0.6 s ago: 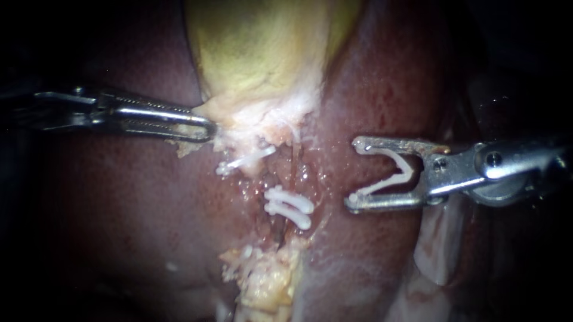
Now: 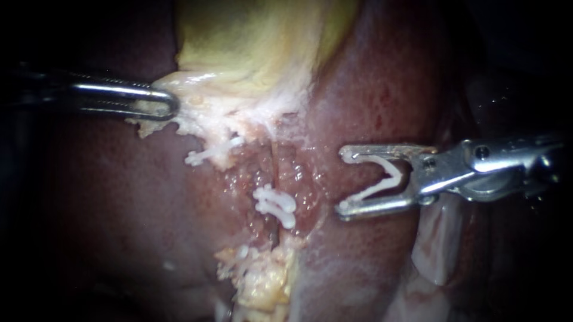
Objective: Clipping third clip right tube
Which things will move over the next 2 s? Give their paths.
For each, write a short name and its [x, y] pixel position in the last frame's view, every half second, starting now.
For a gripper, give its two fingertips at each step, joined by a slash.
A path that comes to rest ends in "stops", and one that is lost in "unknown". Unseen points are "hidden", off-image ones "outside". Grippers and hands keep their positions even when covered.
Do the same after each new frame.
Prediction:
white surgical clip: [372, 180] [325, 178] [284, 169] [273, 165] [275, 175]
right gripper: [341, 152]/[337, 212] [297, 154]/[291, 204] [257, 150]/[250, 190] [244, 149]/[237, 185] [236, 157]/[239, 197]

